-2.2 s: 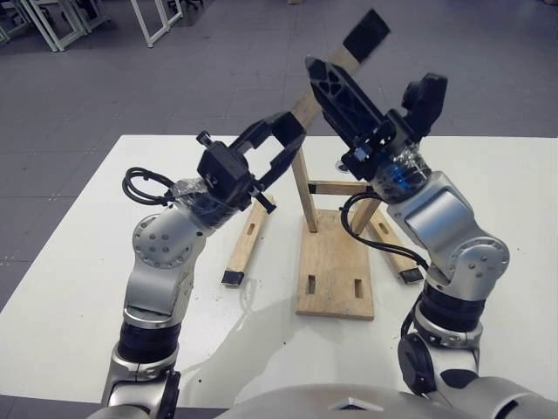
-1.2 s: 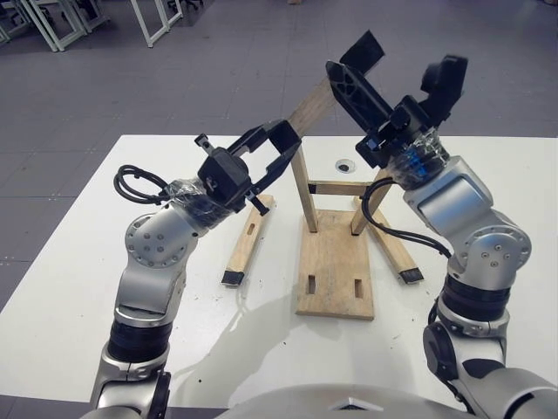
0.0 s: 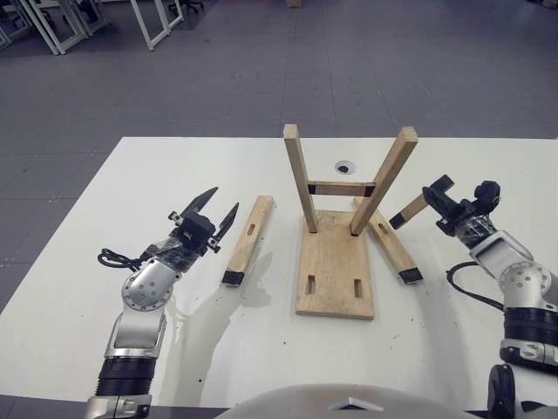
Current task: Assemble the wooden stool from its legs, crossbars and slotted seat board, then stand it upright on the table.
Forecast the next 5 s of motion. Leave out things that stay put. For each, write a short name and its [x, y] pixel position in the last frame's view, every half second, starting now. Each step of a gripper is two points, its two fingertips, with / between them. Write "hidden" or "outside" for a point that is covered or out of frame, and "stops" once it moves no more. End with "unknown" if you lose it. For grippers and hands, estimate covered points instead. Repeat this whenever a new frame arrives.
short wooden crossbar with black ends: [421, 202] [436, 208] [451, 215] [457, 218] [450, 214] [450, 214] [448, 215] [449, 215] [452, 215] hidden hidden
slotted wooden leg: [387, 239] [409, 241] [430, 243] [441, 244] [437, 244] [437, 244] [436, 244] [436, 244] [436, 244] [430, 149] [425, 54]
left gripper: [218, 186]/[239, 202] [218, 186]/[239, 202] [218, 187]/[239, 202] [217, 188]/[238, 203] [216, 191]/[237, 205] [216, 192]/[237, 206] [216, 197]/[237, 210] [218, 200]/[239, 213] [220, 203]/[241, 215] [241, 150]/[258, 157] [262, 98]/[275, 99]
right gripper: [423, 189]/[433, 186] [438, 195]/[451, 188] [453, 201]/[470, 191] [479, 161]/[500, 153] [520, 52]/[549, 55] [482, 114]/[511, 114] [456, 185]/[495, 184] [437, 237]/[478, 236] [425, 264]/[457, 266] [423, 174]/[448, 178] [421, 84]/[439, 89]

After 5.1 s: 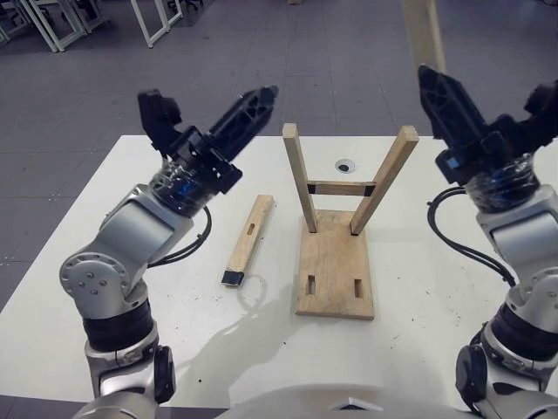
short wooden crossbar with black ends: hidden [371, 7] [350, 43] [329, 78] [332, 143] [341, 215] [342, 243] [348, 257] [353, 263] stops
slotted wooden leg: [424, 35] [316, 79] [283, 108] [251, 138] [259, 179] [278, 222] [286, 243] [294, 256] [299, 261] stops
left gripper: [267, 87]/[278, 87] [301, 137]/[315, 136] [294, 147]/[307, 149] [287, 158]/[300, 162] [291, 190]/[303, 201] [298, 228]/[309, 248] [301, 245]/[312, 267] [310, 255]/[316, 280] [315, 259]/[319, 284] stops
right gripper: [420, 66]/[438, 72] [357, 155]/[375, 155] [338, 188]/[355, 179] [319, 222]/[335, 203] [334, 249]/[343, 225] [359, 274]/[357, 246] [370, 285]/[364, 254] [366, 290]/[363, 258] [371, 291]/[368, 260] [380, 291]/[376, 260] [371, 289]/[374, 259]

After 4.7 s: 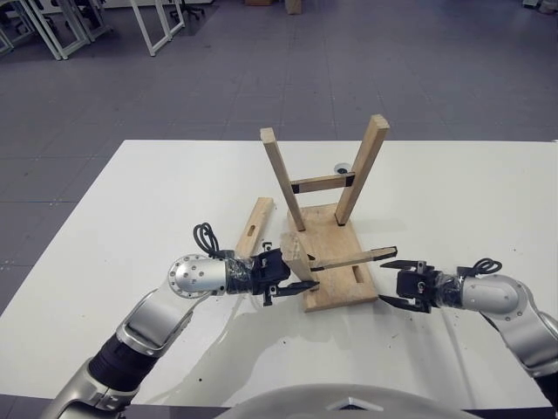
slotted wooden leg: [248, 240] [248, 240] [248, 240] [248, 240] [247, 241] [289, 206] [352, 154] [414, 101] [420, 90] [444, 105] [431, 202]
left gripper: [315, 258]/[320, 283] [316, 257]/[321, 282] [309, 264]/[313, 300] [252, 255]/[271, 282] [224, 261]/[249, 269] [243, 243]/[265, 251] [272, 208]/[292, 224] [301, 173]/[318, 197] [303, 158]/[321, 186] [263, 141]/[273, 162] [264, 208]/[281, 224]
right gripper: [378, 296]/[379, 265] [364, 283]/[370, 254] [360, 277]/[368, 248] [358, 271]/[376, 250] [362, 266]/[384, 249] [360, 233]/[371, 218] [353, 185]/[348, 174] [345, 137]/[326, 129] [344, 129]/[330, 123] [381, 130]/[375, 126] [387, 229]/[391, 218]

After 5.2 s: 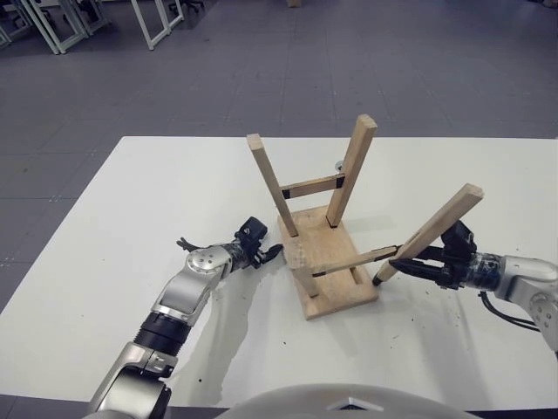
short wooden crossbar with black ends: [356, 261] [317, 266] [316, 254] [320, 230] [324, 208] [324, 204] [324, 204] [319, 205] [320, 202] stops
slotted wooden leg: [301, 270] [262, 250] [265, 235] [277, 210] [287, 188] [287, 185] [286, 185] [281, 185] [282, 181] [282, 178] [287, 174]
slotted wooden leg: [427, 234] [397, 246] [382, 245] [374, 236] [370, 222] [368, 218] [366, 216] [361, 214] [359, 211] stops
wooden seat board with two fitted legs and crossbar: [322, 228] [325, 229] [330, 223] [338, 208] [344, 194] [344, 192] [344, 191] [339, 189] [341, 188] [342, 187] [347, 186]
left gripper: [264, 230]/[283, 245] [263, 225]/[284, 240] [236, 212]/[260, 222] [236, 153]/[264, 174] [295, 112]/[317, 150] [333, 157]/[345, 190] [336, 162]/[347, 195] [332, 169]/[337, 204] [334, 162]/[338, 198] [335, 154]/[341, 190] [300, 89]/[333, 116]
right gripper: [389, 262]/[397, 248] [357, 277]/[362, 259] [344, 273]/[355, 254] [339, 259]/[358, 241] [339, 242]/[361, 227] [338, 237]/[359, 223] [337, 236]/[357, 222] [334, 235]/[353, 218] [333, 233]/[353, 216] stops

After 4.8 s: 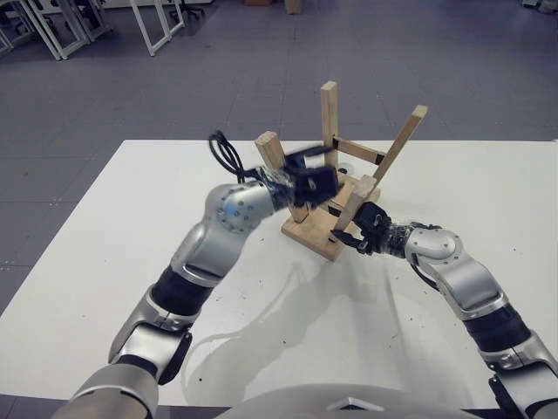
short wooden crossbar with black ends: [318, 201] [327, 195] [323, 193] [302, 181] [291, 172] [294, 170] [296, 168] [297, 170] [297, 172] [299, 187] [292, 204]
slotted wooden leg: [282, 177] [295, 169] [293, 166] [283, 155] [284, 149] [290, 148] [295, 147] [294, 149] [292, 150] [298, 167] [295, 206]
slotted wooden leg: [354, 207] [361, 207] [354, 204] [321, 198] [291, 196] [291, 195] [290, 194] [294, 196] [297, 198] [291, 208] [288, 197]
wooden seat board with two fitted legs and crossbar: [342, 187] [354, 184] [354, 184] [352, 182] [356, 186] [357, 188] [359, 190] [359, 189] [359, 189] [366, 215] [365, 230]
left gripper: [334, 148]/[343, 184] [249, 0]/[317, 15] [249, 0]/[308, 25] [248, 0]/[322, 0] [270, 12]/[321, 14] [268, 75]/[302, 85] [267, 137]/[283, 157] [280, 170]/[289, 192] [290, 175]/[299, 195] [281, 180]/[289, 197] [279, 177]/[288, 182]
right gripper: [330, 231]/[350, 214] [337, 227]/[357, 213] [346, 242]/[362, 222] [318, 218]/[336, 198] [291, 203]/[310, 183] [344, 191]/[358, 170] [397, 180]/[405, 157] [428, 162]/[434, 140] [415, 170]/[421, 150] [411, 200]/[410, 185] [405, 195]/[402, 185]

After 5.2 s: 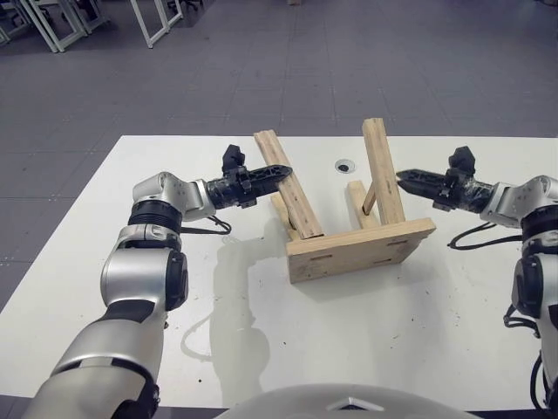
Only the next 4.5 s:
short wooden crossbar with black ends: [286, 208] [279, 213] [270, 219] [266, 218] [266, 218] [268, 214] [271, 206] [273, 201] hidden [264, 140]
slotted wooden leg: [289, 223] [281, 229] [271, 237] [267, 237] [267, 237] [269, 232] [272, 225] [273, 190] [279, 140] [278, 127]
slotted wooden leg: [289, 185] [279, 191] [267, 198] [261, 197] [261, 197] [264, 193] [267, 178] [268, 172] [273, 176] [264, 164]
wooden seat board with two fitted legs and crossbar: [362, 228] [357, 227] [349, 232] [343, 234] [343, 234] [342, 235] [340, 225] [333, 182] [330, 128] [319, 121]
left gripper: [282, 173]/[292, 169] [250, 165]/[256, 153] [230, 159]/[235, 145] [188, 132]/[194, 122] [228, 225]/[233, 248] [261, 248]/[269, 276] [262, 230]/[271, 249] [253, 171]/[261, 171] [259, 95]/[261, 105] [245, 71]/[245, 124]
right gripper: [397, 182]/[396, 174] [405, 190]/[408, 189] [405, 205]/[410, 210] [406, 215]/[410, 211] [406, 244]/[410, 224] [388, 258]/[399, 230] [384, 247]/[398, 225] [386, 178]/[394, 178] [391, 94]/[391, 119] [431, 76]/[425, 105]

